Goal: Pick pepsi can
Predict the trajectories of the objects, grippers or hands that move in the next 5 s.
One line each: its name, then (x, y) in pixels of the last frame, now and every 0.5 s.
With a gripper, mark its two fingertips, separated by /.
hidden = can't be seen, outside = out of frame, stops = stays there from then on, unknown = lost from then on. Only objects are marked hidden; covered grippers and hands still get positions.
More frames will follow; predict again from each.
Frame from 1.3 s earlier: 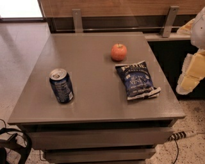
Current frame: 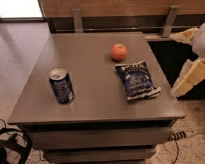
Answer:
robot gripper: (173, 37)/(173, 94) (152, 39)/(152, 93) (139, 35)/(140, 89) (131, 32)/(133, 86) (119, 41)/(118, 84) (103, 49)/(98, 90) (91, 54)/(83, 97) (81, 59)/(70, 104) (74, 61)/(62, 108) (65, 70)/(57, 97) (61, 73)/(55, 94)

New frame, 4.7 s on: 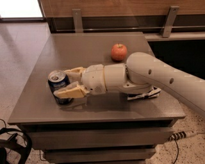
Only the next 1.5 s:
blue pepsi can: (61, 87) (60, 87) (59, 87) (61, 81)
robot gripper: (62, 73)/(55, 94) (61, 73)/(54, 93) (60, 73)/(53, 93) (63, 68)/(57, 88)

